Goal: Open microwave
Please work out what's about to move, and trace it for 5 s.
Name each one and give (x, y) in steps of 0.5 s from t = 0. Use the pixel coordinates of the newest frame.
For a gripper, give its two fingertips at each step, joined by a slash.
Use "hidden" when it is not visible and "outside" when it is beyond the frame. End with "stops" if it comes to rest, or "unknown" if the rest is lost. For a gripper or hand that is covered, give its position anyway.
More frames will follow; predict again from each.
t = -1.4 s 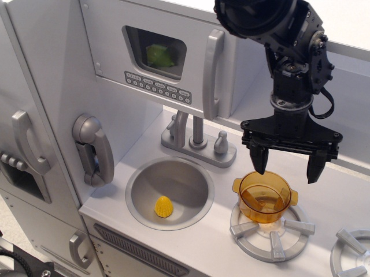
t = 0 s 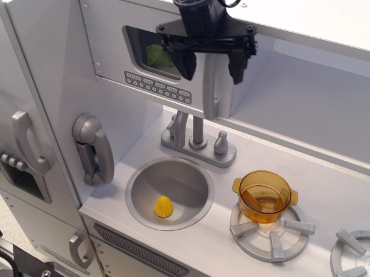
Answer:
white microwave door: (160, 57) (160, 57) (160, 57) (155, 61) (151, 66) (151, 66) (151, 66) (151, 66) (150, 66) (125, 79) (76, 92)
black two-finger gripper: (189, 80)/(238, 84) (189, 70)/(232, 75) (200, 67)/(226, 71) (187, 79)/(206, 83) (142, 88)/(176, 99) (188, 120)/(236, 136) (266, 117)/(321, 129) (266, 84)/(321, 89) (218, 69)/(268, 75) (152, 68)/(193, 77) (112, 81)/(151, 91)

